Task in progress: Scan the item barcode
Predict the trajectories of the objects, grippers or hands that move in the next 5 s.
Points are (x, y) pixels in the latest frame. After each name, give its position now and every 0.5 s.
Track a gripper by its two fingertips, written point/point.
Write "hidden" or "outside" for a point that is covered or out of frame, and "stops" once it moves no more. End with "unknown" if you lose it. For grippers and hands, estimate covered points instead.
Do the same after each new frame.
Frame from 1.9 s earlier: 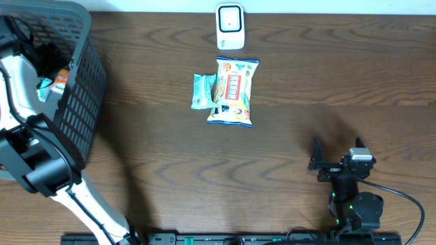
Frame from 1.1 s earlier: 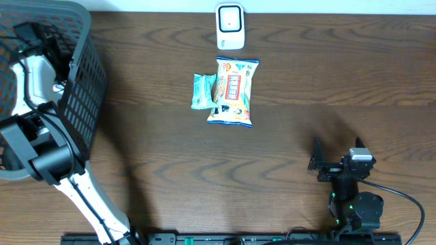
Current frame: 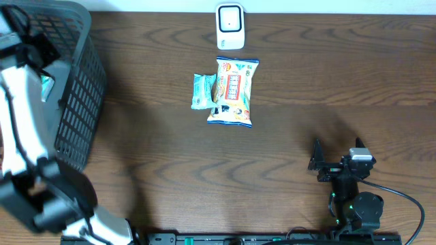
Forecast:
small orange tissue pack: hidden hidden (187, 63) (186, 80) (184, 86) (184, 94) stops
robot's left gripper: (39, 55)/(41, 54) (67, 21)/(69, 20) (178, 56)/(179, 56) (189, 78)/(190, 78) (181, 80)/(182, 80) (182, 90)/(193, 89) (155, 43)/(181, 41) outside/(25, 49) (17, 131)/(37, 108) (43, 154)/(61, 134) (49, 165)/(61, 152)

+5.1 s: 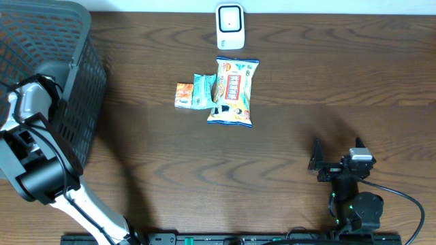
robot's left gripper: (52, 164)/(60, 156) (44, 145)/(45, 144) (21, 140)/(38, 116) (36, 151)/(53, 130) (44, 162)/(60, 142) (32, 144)/(50, 123) (23, 85)/(52, 77) (26, 97)/(54, 97) (32, 91)/(54, 92) (41, 94)/(43, 94) (4, 69)/(5, 68)

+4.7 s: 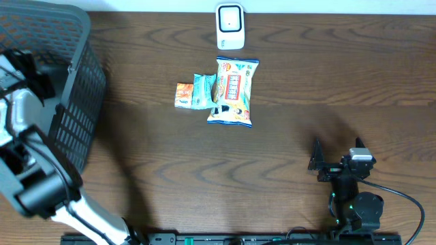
small teal tissue pack: hidden (18, 34) (136, 50) hidden hidden hidden (184, 79) hidden hidden hidden (184, 79)
robot's left gripper: (32, 86)/(33, 86) (7, 47)/(9, 46) (148, 56)/(150, 55) (177, 60)/(178, 59) (182, 59)/(183, 59) (186, 80)/(188, 80) (167, 62)/(190, 57) (180, 95)/(213, 93) (196, 99)/(230, 102) (163, 57)/(201, 54) (2, 78)/(40, 47)

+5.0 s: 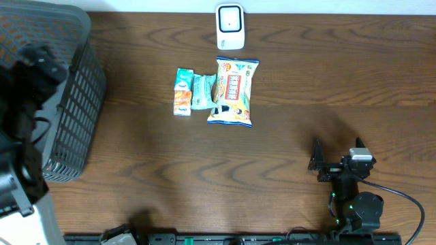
dark green packet with round label: hidden hidden hidden hidden hidden hidden hidden (60, 52) hidden (161, 99) (161, 96)
robot's left gripper: (2, 78)/(40, 47) (4, 152)/(25, 119) (26, 167)/(42, 137) (40, 173)/(52, 143) (47, 168)/(55, 149) (52, 158)/(59, 141) outside (66, 44)/(83, 32) (150, 60)/(172, 62) (146, 79)/(166, 84) (139, 72)/(169, 78)

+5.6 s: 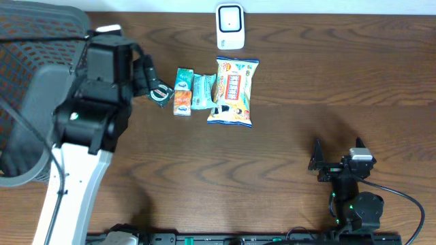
robot's left gripper: (98, 68)/(141, 63) (72, 82)/(113, 64) (67, 91)/(107, 72) stops
robot's right gripper: (317, 138)/(354, 138) (317, 138)/(354, 138) (317, 138)/(354, 138) (317, 138)/(354, 138) (317, 138)/(354, 138) (317, 138)/(354, 138) (317, 138)/(354, 138) (300, 145)/(312, 139) (343, 156)/(363, 129) (295, 89)/(320, 64) (253, 84)/(269, 57)

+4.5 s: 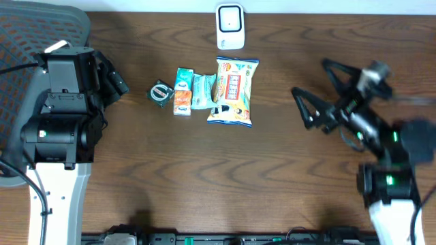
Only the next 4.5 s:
yellow snack bag: (233, 91) (233, 91) (233, 91) (233, 91) (233, 91) (233, 91) (233, 91) (233, 91) (233, 91) (247, 87)
robot's right gripper: (292, 87)/(316, 62) (251, 84)/(268, 58) (261, 73)/(297, 57) (250, 89)/(281, 73) (245, 99)/(272, 83) (244, 101)/(271, 84) (247, 79)/(278, 69) (228, 69)/(254, 69) (229, 88)/(250, 91) (251, 87)/(251, 87)

